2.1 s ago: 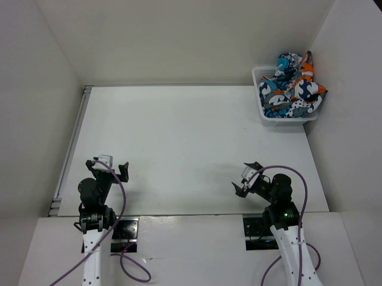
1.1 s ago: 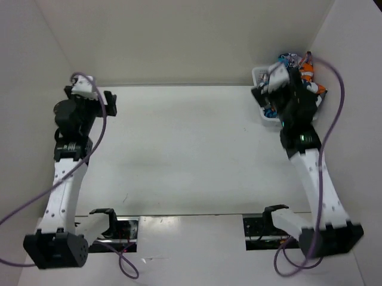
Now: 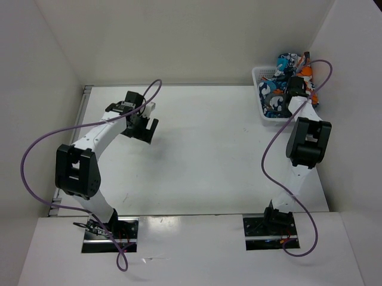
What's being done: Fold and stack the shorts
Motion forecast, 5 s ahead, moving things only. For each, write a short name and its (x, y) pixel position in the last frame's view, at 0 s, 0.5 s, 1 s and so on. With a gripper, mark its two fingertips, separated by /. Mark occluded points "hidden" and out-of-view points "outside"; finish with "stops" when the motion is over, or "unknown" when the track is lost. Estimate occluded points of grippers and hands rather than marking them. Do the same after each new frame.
colorful patterned shorts: (290, 89) (291, 81) (260, 95) (220, 124) (216, 127) (216, 127) (200, 117) (167, 108) (157, 131) (159, 140) (158, 141)
robot's left gripper: (133, 137)/(150, 142) (132, 132)/(150, 138) (127, 109)/(147, 115) (101, 123)/(122, 126) (118, 133)/(137, 136) (120, 132)/(139, 135) (117, 131)/(136, 134) (95, 116)/(115, 116) (100, 115)/(120, 115) (106, 130)/(125, 130) (119, 151)/(136, 151)
robot's right gripper: (289, 115)/(291, 115) (290, 87)/(290, 87) (237, 37)/(239, 36) (179, 125)/(189, 106) (218, 173)/(222, 154) (221, 177)/(223, 167) (194, 137)/(194, 137) (161, 40)/(161, 40) (203, 133)/(219, 129) (163, 127)/(176, 114) (158, 139)/(168, 129)

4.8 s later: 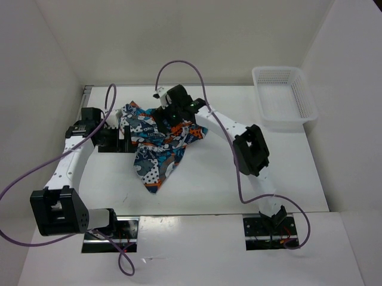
colorful patterned shorts: (159, 140) (158, 141) (165, 133) (164, 133) (163, 132) (157, 117) (171, 131) (175, 140) (175, 141) (173, 141) (169, 142)
robot's left gripper: (117, 151)/(134, 151) (120, 151)/(136, 151) (126, 150)/(143, 151) (130, 158)/(147, 164) (136, 172)/(143, 175) (125, 145)/(125, 145) (120, 143)/(123, 144) (110, 152)/(129, 157) (119, 139)/(136, 141) (131, 146)/(131, 146) (121, 132)/(127, 133)
robot's right gripper: (158, 131)/(171, 120) (161, 132)/(161, 132) (183, 81)/(201, 74) (191, 112)/(205, 101) (198, 129)/(203, 123) (200, 114)/(200, 114) (219, 125)/(219, 125) (235, 164)/(239, 153) (228, 166)/(229, 151) (224, 161)/(224, 161) (225, 178)/(224, 166)

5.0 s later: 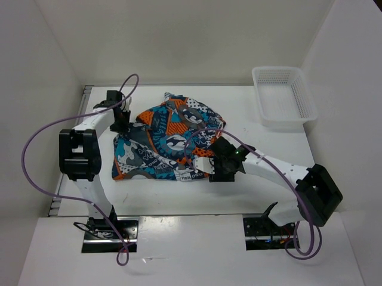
colorful patterned shorts: (169, 142) (170, 143) (170, 144) (173, 149) (174, 151) (174, 151) (177, 152) (174, 148) (172, 151) stops
robot's left gripper: (121, 132)/(127, 133) (110, 142)/(127, 145) (115, 174)/(127, 178) (116, 193)/(121, 194) (127, 132)/(141, 136) (141, 114)/(154, 117) (154, 130)/(158, 131) (153, 112)/(153, 112) (154, 160)/(164, 165) (135, 101)/(146, 102) (140, 107)/(149, 108)
robot's right gripper: (225, 178)/(224, 166) (214, 164)/(218, 149) (212, 169)/(212, 168) (219, 184)/(219, 183) (198, 147)/(205, 128) (216, 121)/(231, 115) (220, 128)/(232, 125) (222, 121)/(223, 121) (209, 131)/(209, 130) (214, 133)/(214, 133) (213, 135)/(214, 135)

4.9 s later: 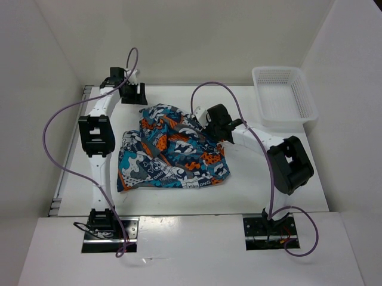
colorful patterned shorts: (171, 152) (171, 152) (171, 152) (171, 152) (166, 141) (168, 145) (172, 162) (171, 174) (169, 179) (168, 181) (168, 182)
robot's left gripper: (136, 104)/(148, 104) (156, 117)/(156, 117) (137, 108)/(148, 109) (146, 111)/(146, 111) (137, 90)/(137, 90) (124, 90)/(124, 90) (120, 152)/(120, 152) (118, 176)/(118, 176) (115, 180)/(115, 180) (108, 182)/(117, 184) (113, 149)/(129, 152)
robot's right gripper: (213, 135)/(214, 135) (213, 137)/(214, 136) (213, 137)/(214, 136) (214, 137)/(214, 136) (218, 121)/(218, 120) (222, 116)/(222, 116) (225, 144)/(226, 143) (224, 175)/(224, 174) (212, 182)/(212, 182) (227, 216)/(212, 198) (211, 172)/(213, 152)

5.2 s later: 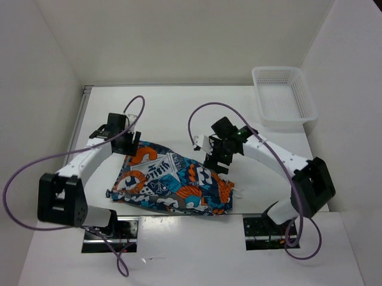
colorful patterned shorts: (168, 182) (168, 182) (166, 179) (166, 178) (167, 171) (171, 153) (171, 147) stops
robot's left gripper: (119, 149)/(135, 152) (131, 148)/(141, 150) (137, 148)/(137, 148) (136, 147)/(136, 147) (135, 147)/(135, 147) (133, 132)/(133, 132) (132, 127)/(132, 127) (130, 130)/(131, 130) (125, 127)/(136, 129) (120, 125)/(133, 127) (118, 141)/(130, 142)
robot's right gripper: (217, 172)/(220, 155) (224, 181)/(224, 172) (222, 168)/(222, 165) (219, 180)/(220, 165) (222, 181)/(223, 176) (221, 135)/(226, 127) (207, 133)/(207, 133) (220, 165)/(220, 165) (212, 128)/(218, 121) (224, 147)/(235, 142) (221, 148)/(228, 145)

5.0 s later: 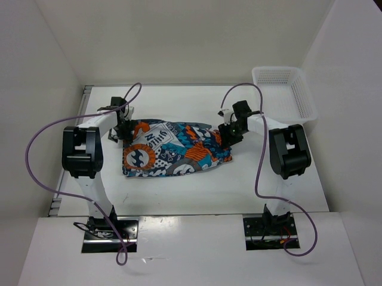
colorful patterned shorts: (173, 148) (180, 146) (196, 140) (200, 137) (200, 137) (203, 136) (205, 133) (207, 129) (202, 129) (196, 128) (195, 127)
robot's left gripper: (118, 142)/(130, 143) (121, 142)/(133, 144) (148, 132)/(159, 136) (184, 113)/(193, 118) (193, 117)/(201, 122) (190, 115)/(201, 121) (155, 125)/(164, 127) (169, 136)/(176, 137) (178, 137)/(178, 137) (173, 135)/(175, 135) (155, 128)/(161, 128)
robot's right gripper: (222, 148)/(227, 146) (229, 141)/(229, 141) (245, 127)/(245, 127) (248, 124)/(248, 124) (248, 126)/(248, 125) (250, 125)/(251, 125) (255, 117)/(255, 116) (238, 114)/(238, 114) (198, 115)/(198, 114) (182, 132)/(188, 126) (171, 132)/(174, 127)

